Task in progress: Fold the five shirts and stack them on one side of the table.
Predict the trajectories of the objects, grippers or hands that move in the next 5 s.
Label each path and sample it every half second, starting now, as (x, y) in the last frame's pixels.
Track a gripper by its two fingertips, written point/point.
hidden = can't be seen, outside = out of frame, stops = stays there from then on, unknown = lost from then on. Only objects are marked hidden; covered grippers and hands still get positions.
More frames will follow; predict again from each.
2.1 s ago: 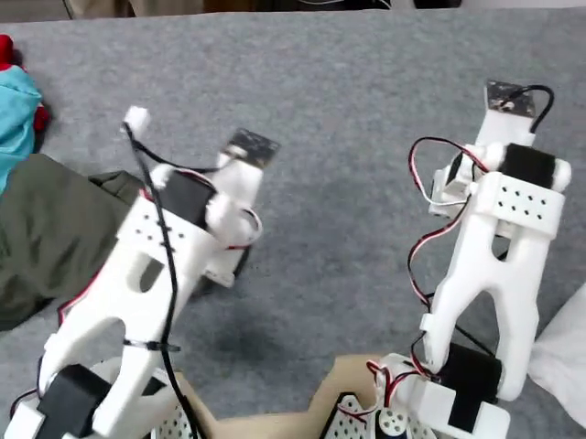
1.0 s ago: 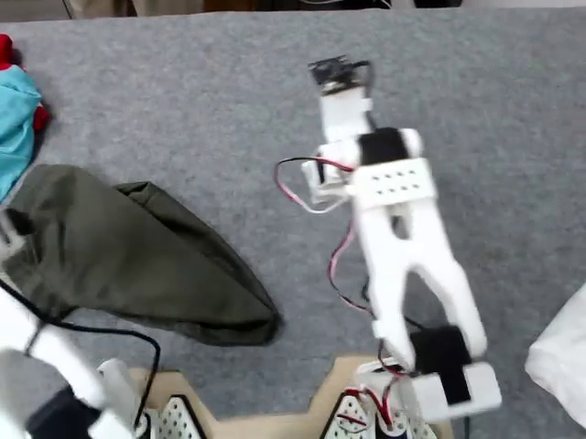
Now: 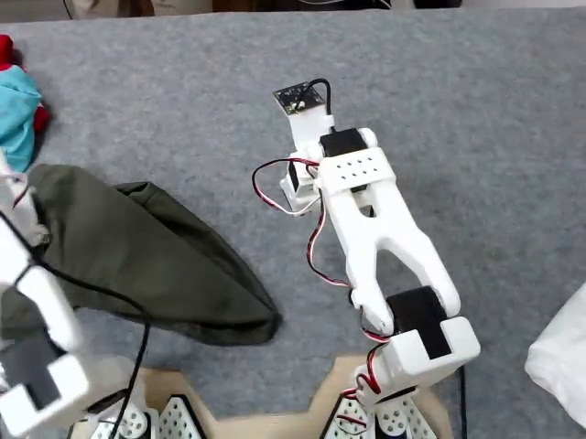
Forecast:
dark olive T-shirt: (124, 259) (124, 259) (124, 259) (124, 259) (124, 259) (124, 259) (124, 259) (134, 260) (161, 263) (196, 270) (250, 289)
left gripper: (41, 252)/(30, 261) (167, 252)/(154, 253) (107, 218)/(60, 245) (68, 257)/(47, 277) (76, 249)/(62, 257) (85, 237)/(64, 253) (46, 247)/(25, 272) (78, 269)/(69, 276) (158, 259)/(149, 262) (244, 264)/(234, 263) (304, 299)/(286, 301)
right gripper: (304, 209)/(314, 206) (322, 187)/(332, 183) (359, 180)/(369, 177) (342, 184)/(352, 180) (339, 185)/(349, 181) (339, 185)/(349, 181) (338, 187)/(348, 183) (355, 187)/(365, 183) (400, 179)/(411, 178) (454, 179)/(465, 180) (490, 200)/(503, 202)

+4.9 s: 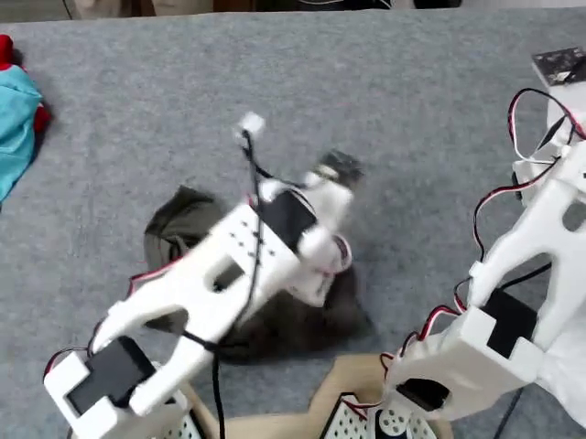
dark olive T-shirt: (249, 288) (254, 293) (256, 294) (256, 294) (256, 294) (256, 294) (276, 286) (309, 271) (336, 259) stops
left gripper: (328, 313)/(317, 313) (209, 242)/(161, 255) (163, 224)/(103, 243) (167, 243)/(109, 260) (168, 251)/(112, 267) (168, 251)/(112, 267) (175, 248)/(118, 264) (186, 244)/(128, 260) (205, 240)/(148, 255) (261, 233)/(208, 249) (291, 234)/(245, 251)
right gripper: (522, 199)/(532, 203) (364, 204)/(386, 199) (296, 218)/(325, 210) (289, 239)/(320, 231) (289, 251)/(317, 244) (293, 253)/(309, 249) (333, 238)/(343, 236) (397, 212)/(407, 213) (446, 195)/(456, 198) (433, 211)/(443, 215) (425, 220)/(435, 224)

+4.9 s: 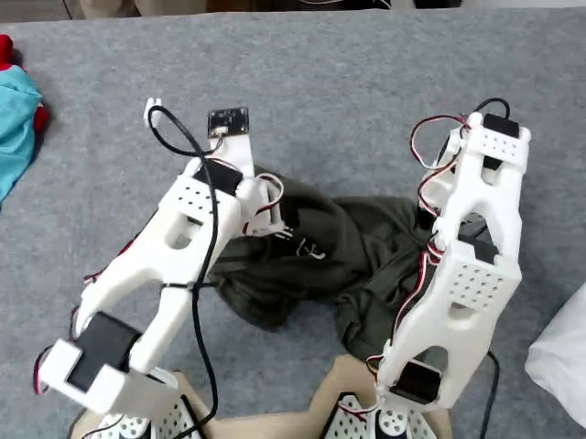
dark olive T-shirt: (331, 261) (331, 261) (330, 241) (316, 243) (320, 187) (304, 198) (288, 209) (288, 209) (288, 209) (288, 209) (286, 201)
left gripper: (297, 230)/(247, 247) (268, 249)/(234, 267) (220, 294)/(209, 295) (185, 326)/(175, 323) (181, 261)/(171, 261) (182, 235)/(149, 238) (183, 209)/(127, 216) (217, 190)/(166, 200) (240, 180)/(199, 189) (238, 183)/(219, 187) (229, 164)/(217, 165)
right gripper: (425, 222)/(435, 226) (428, 212)/(438, 216) (451, 145)/(461, 149) (449, 135)/(459, 139) (442, 59)/(453, 63) (434, 78)/(458, 84) (427, 96)/(462, 105) (436, 136)/(466, 146) (434, 156)/(461, 164) (433, 158)/(460, 165) (432, 171)/(456, 177)

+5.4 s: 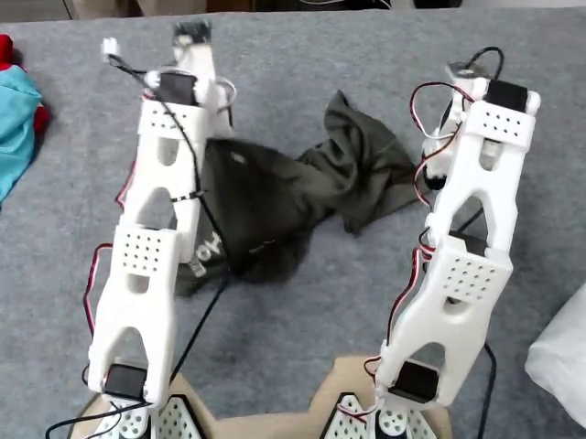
dark olive T-shirt: (284, 194) (264, 173) (249, 163) (240, 160) (240, 160) (240, 160) (240, 158) (241, 155) stops
left gripper: (223, 143)/(212, 143) (174, 102)/(164, 105) (144, 86)/(134, 91) (129, 86)/(120, 91) (129, 86)/(120, 91) (129, 86)/(120, 91) (129, 86)/(120, 91) (130, 71)/(120, 77) (134, 61)/(124, 67) (141, 68)/(131, 74) (145, 76)/(135, 82)
right gripper: (430, 185)/(453, 190) (400, 198)/(422, 207) (374, 213)/(399, 214) (353, 226)/(380, 212) (338, 219)/(363, 201) (355, 200)/(365, 194) (363, 163)/(373, 157) (386, 95)/(400, 89) (383, 87)/(404, 80) (336, 149)/(365, 144) (311, 162)/(340, 160)

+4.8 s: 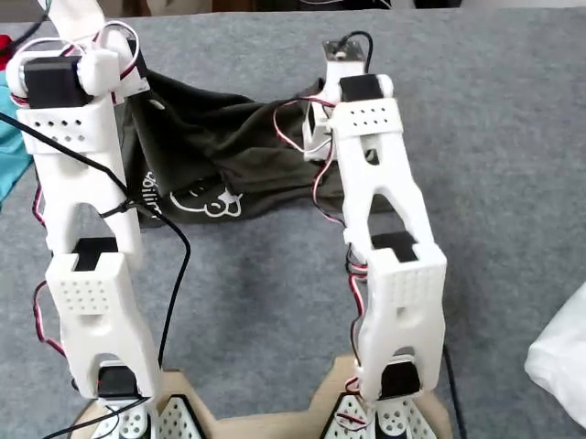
dark olive T-shirt: (243, 153) (243, 153) (243, 153) (243, 152) (249, 148) (280, 134) (301, 180) (309, 256) (312, 237) (313, 206) (315, 224)
left gripper: (145, 76)/(135, 82) (145, 76)/(135, 82) (145, 76)/(135, 82) (145, 76)/(135, 82) (141, 69)/(131, 75) (123, 36)/(111, 40) (91, 91)/(76, 93) (68, 175)/(52, 176) (133, 155)/(120, 156) (174, 109)/(163, 110) (187, 163)/(176, 166)
right gripper: (311, 159)/(342, 157) (309, 166)/(338, 164) (306, 171)/(324, 169) (306, 161)/(317, 159) (323, 129)/(335, 127) (400, 40)/(414, 38) (514, 76)/(529, 75) (568, 112)/(584, 111) (492, 59)/(505, 59) (426, 38)/(437, 41) (419, 78)/(430, 81)

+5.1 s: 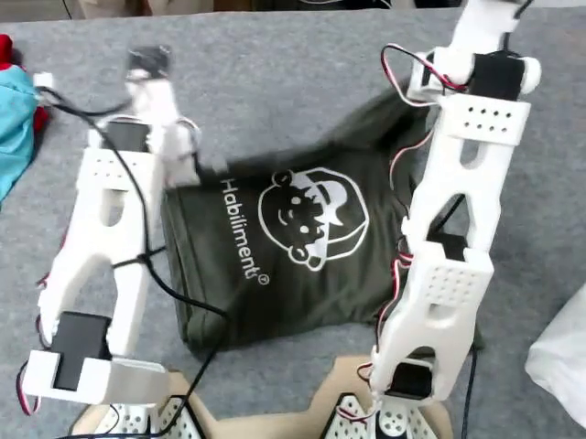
dark olive T-shirt: (316, 229) (319, 249) (328, 261) (332, 267) (334, 268) (335, 270) (337, 272) (335, 275) (332, 277) stops
left gripper: (190, 178)/(179, 181) (200, 229)/(190, 228) (207, 287)/(197, 284) (202, 309)/(192, 306) (200, 318)/(190, 314) (198, 324)/(188, 319) (197, 325)/(186, 320) (202, 323)/(182, 319) (215, 296)/(184, 296) (228, 260)/(193, 263) (221, 258)/(207, 256)
right gripper: (418, 87)/(429, 90) (420, 133)/(431, 134) (433, 236)/(444, 238) (443, 295)/(454, 299) (456, 320)/(467, 325) (474, 327)/(483, 334) (492, 327)/(502, 335) (481, 319)/(503, 337) (449, 294)/(478, 310) (411, 252)/(439, 257) (409, 212)/(426, 214)

